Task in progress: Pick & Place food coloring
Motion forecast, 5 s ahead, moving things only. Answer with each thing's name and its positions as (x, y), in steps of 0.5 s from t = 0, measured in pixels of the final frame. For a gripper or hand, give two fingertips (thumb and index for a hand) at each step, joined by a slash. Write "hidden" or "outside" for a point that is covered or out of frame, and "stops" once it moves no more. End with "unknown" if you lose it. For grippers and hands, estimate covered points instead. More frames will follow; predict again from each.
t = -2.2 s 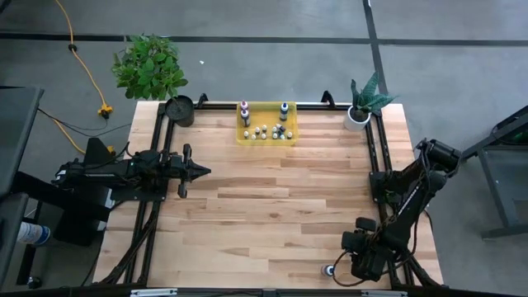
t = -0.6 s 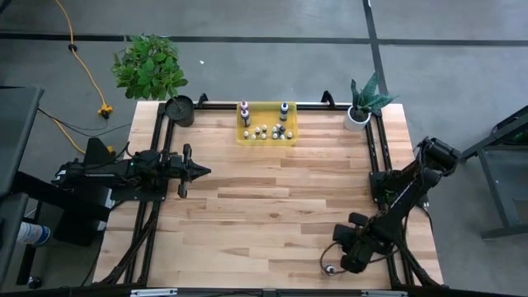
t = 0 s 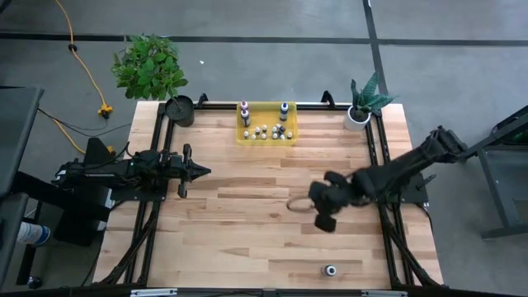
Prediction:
small food coloring bottle: hidden (298, 158) (271, 134) hidden hidden hidden (288, 130) hidden hidden hidden hidden
human hand: outside outside outside (271, 295)/(280, 291) (279, 295)/(291, 282) (278, 291)/(290, 279) (277, 288)/(288, 275) outside outside outside outside
robot's right gripper: (315, 206)/(315, 203) (297, 161)/(298, 159) (277, 138)/(278, 136) (280, 126)/(281, 124) (286, 121)/(288, 119) (286, 126)/(289, 125) (288, 128)/(290, 126) (287, 128)/(291, 125) (286, 123)/(291, 120) (294, 129)/(296, 123) (322, 168)/(320, 156)

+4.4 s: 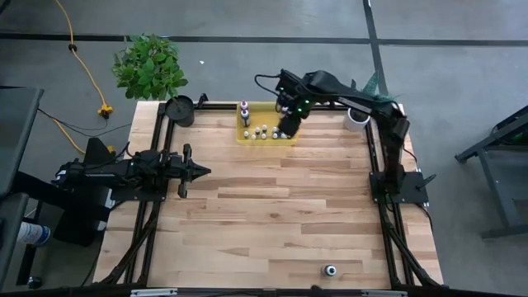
robot's right gripper: (291, 126)/(294, 121) (316, 155)/(314, 144) (352, 213)/(347, 200) (352, 257)/(344, 245) (340, 273)/(329, 261) (337, 276)/(327, 264) (337, 278)/(329, 267) (334, 278)/(327, 268) (334, 276)/(330, 269) (332, 268)/(328, 262) (318, 240)/(316, 233)

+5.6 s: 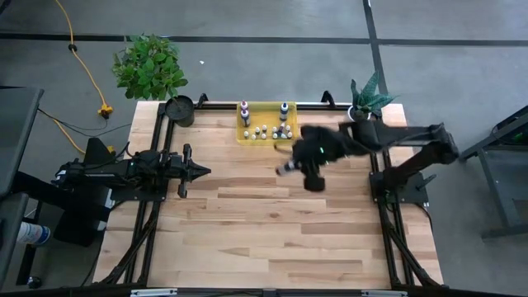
large dark bottle with white cap: (286, 168) hidden hidden (272, 117) stops
robot's right gripper: (292, 169)/(292, 162) (267, 111)/(270, 105) (265, 103)/(269, 100) (269, 112)/(273, 110) (271, 114)/(275, 111) (271, 116)/(275, 112) (269, 115)/(273, 110) (272, 112)/(275, 106) (287, 144)/(288, 138) (318, 168)/(318, 168) (330, 175)/(330, 175)

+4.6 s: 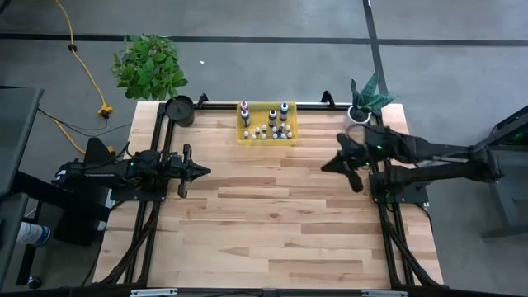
robot's right gripper: (321, 170)/(321, 170) (331, 175)/(331, 175) (335, 174)/(335, 174) (337, 174)/(337, 174) (336, 172)/(336, 172) (332, 168)/(332, 168) stops

